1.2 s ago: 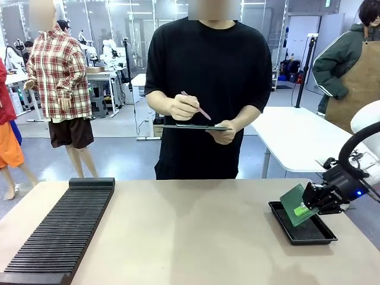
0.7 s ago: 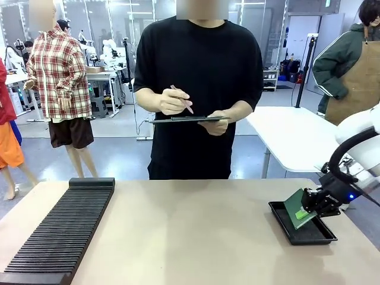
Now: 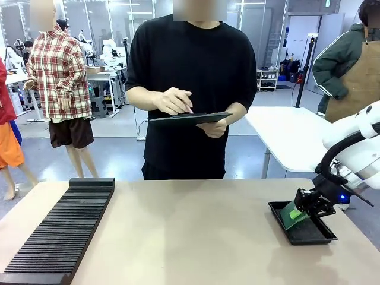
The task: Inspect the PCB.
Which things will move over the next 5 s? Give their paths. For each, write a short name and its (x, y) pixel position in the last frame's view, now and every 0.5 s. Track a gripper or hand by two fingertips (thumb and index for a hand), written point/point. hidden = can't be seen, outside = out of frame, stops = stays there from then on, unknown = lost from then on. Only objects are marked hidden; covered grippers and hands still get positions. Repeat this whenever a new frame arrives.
green circuit board: (296, 214) (296, 219) (298, 223) stops
black clipboard with paper: (191, 119) (195, 120) (204, 121) (210, 127) (218, 131) (213, 131) (208, 132) (195, 135) (180, 137) (192, 134) (194, 125)
pink pen: (185, 103) (183, 102) (190, 105) (185, 112) (191, 110) (179, 109) (168, 108) (157, 110) (146, 112) (167, 98) (174, 100)
hand on the left: (191, 94)/(192, 107) (190, 94)/(189, 107) (197, 96)/(195, 109) (192, 101)/(190, 112) (198, 103)/(196, 113) (188, 107)/(185, 110) (178, 110)/(173, 108) (167, 111)/(162, 109) (156, 112)/(151, 111) (170, 94)/(172, 100) (186, 104)/(187, 113)
hand on the right: (209, 115)/(197, 125) (213, 116)/(199, 127) (218, 116)/(204, 127) (221, 123)/(209, 131) (229, 126)/(220, 133) (223, 125)/(216, 134) (218, 125)/(213, 135) (209, 126)/(205, 137) (199, 128)/(197, 140) (211, 127)/(207, 136) (215, 122)/(205, 130)
robot's right gripper: (299, 220)/(290, 215) (310, 219)/(291, 211) (323, 216)/(298, 207) (323, 215)/(298, 206) (323, 215)/(298, 206) (324, 213)/(299, 202) (352, 194)/(336, 169) outside outside stops

